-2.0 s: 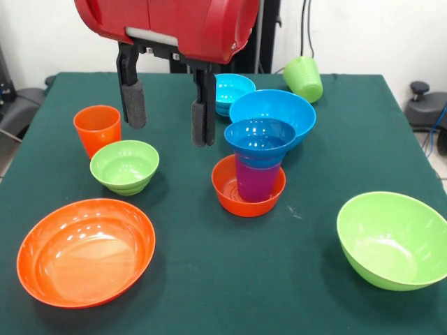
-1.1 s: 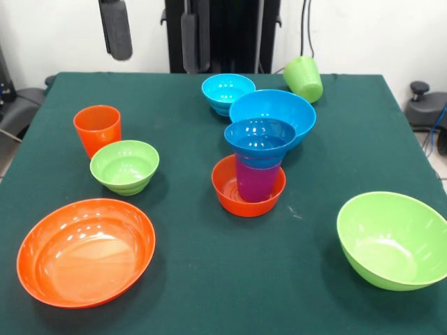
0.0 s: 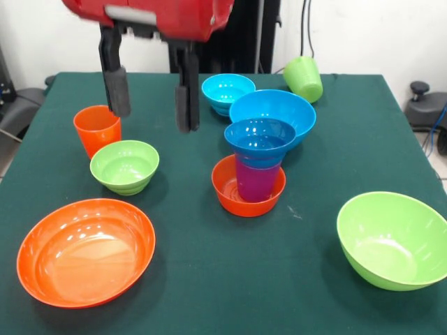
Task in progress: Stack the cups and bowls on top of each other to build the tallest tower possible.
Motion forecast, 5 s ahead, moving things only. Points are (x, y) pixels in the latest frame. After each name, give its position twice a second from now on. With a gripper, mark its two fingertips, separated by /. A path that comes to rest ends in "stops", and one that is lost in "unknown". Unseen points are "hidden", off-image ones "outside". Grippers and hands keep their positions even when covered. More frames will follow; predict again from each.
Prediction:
gripper: (179, 127)/(130, 115) (170, 156)/(126, 144) (159, 167)/(116, 154) (158, 168)/(115, 155) (158, 168)/(115, 156) (158, 169)/(116, 157) (165, 175)/(121, 162) (214, 186)/(165, 174) (312, 192)/(259, 180) (378, 226)/(331, 210) (359, 239)/(318, 222)

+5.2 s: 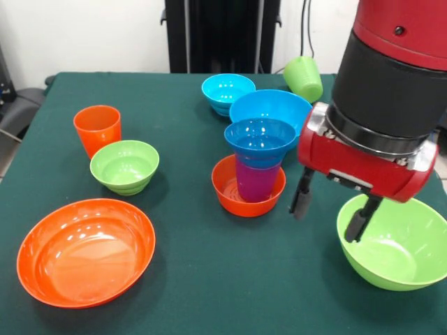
gripper: (348, 240)/(307, 223) (346, 237)/(306, 219) (384, 229)/(342, 214) (371, 232)/(334, 217) (351, 242)/(317, 227) (353, 239)/(321, 225) (351, 240)/(320, 227) (350, 244)/(319, 231) (351, 246)/(320, 233) (351, 244)/(320, 231) (347, 247)/(318, 235)

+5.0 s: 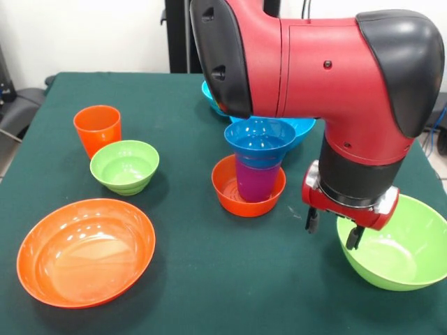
large green bowl: (395, 241) (394, 241) (394, 241) (395, 243) (395, 247) (398, 250) (404, 245) (423, 209) (446, 130) (446, 54) (446, 0)
gripper: (347, 248)/(318, 236) (347, 250)/(318, 238) (347, 251)/(317, 239) (346, 255)/(318, 243) (350, 257)/(323, 246) (347, 249)/(343, 248) (349, 237)/(349, 237) (366, 195)/(366, 195) (409, 131)/(409, 131) outside outside

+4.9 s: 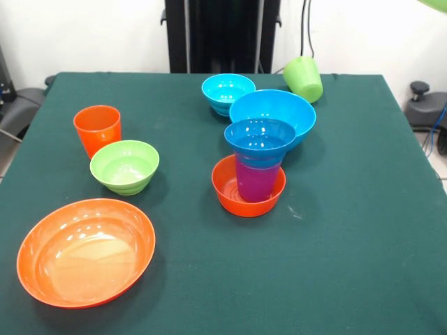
large green bowl: (446, 0) hidden hidden hidden (222, 3) (220, 20) (241, 44) (262, 65) (275, 79) (282, 78) (290, 89)
gripper: outside outside outside outside outside (163, 0)/(163, 0) (187, 32)/(187, 32) (212, 61)/(212, 61) (224, 74)/(224, 74) (233, 74)/(233, 74) (242, 84)/(242, 84)

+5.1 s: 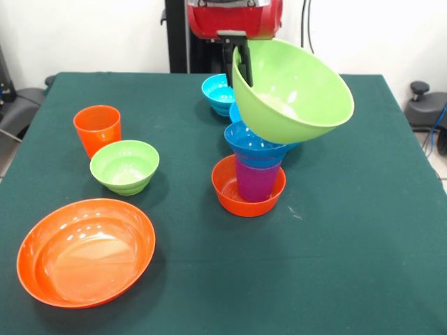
large green bowl: (291, 91) (291, 100) (286, 98) (288, 94) (285, 95) (281, 100) (282, 107) (284, 109) (282, 110) (277, 112) (277, 113)
small dark blue bowl: (260, 142) (260, 142) (260, 142) (260, 142) (260, 142) (260, 142) (264, 140) stops
gripper: (243, 87)/(243, 87) (244, 97)/(244, 97) (241, 95)/(241, 95) (244, 92)/(244, 92) (242, 92)/(242, 92) (239, 97)/(239, 97) (241, 106)/(241, 106) (243, 110)/(243, 110) (242, 111)/(242, 111) (234, 112)/(234, 112) (235, 114)/(235, 114)

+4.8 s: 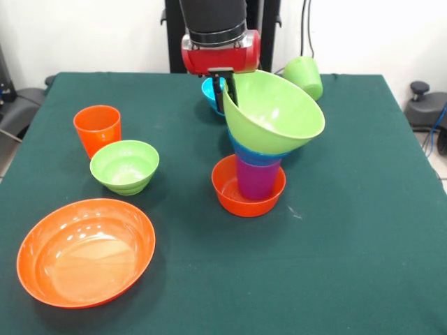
large green bowl: (272, 112) (285, 113) (290, 115) (282, 116) (278, 116) (279, 118) (275, 121) (274, 124) (272, 125) (268, 126) (264, 129)
small dark blue bowl: (263, 139) (271, 138) (275, 141) (268, 141) (266, 141) (266, 141) (264, 143) stops
gripper: (232, 112)/(232, 112) (245, 116)/(245, 116) (250, 117)/(250, 117) (241, 117)/(241, 117) (238, 118)/(238, 118) (238, 120)/(238, 120) (234, 124)/(234, 124) (233, 129)/(233, 129) (233, 129)/(233, 129) (228, 130)/(228, 130) (222, 133)/(222, 133)

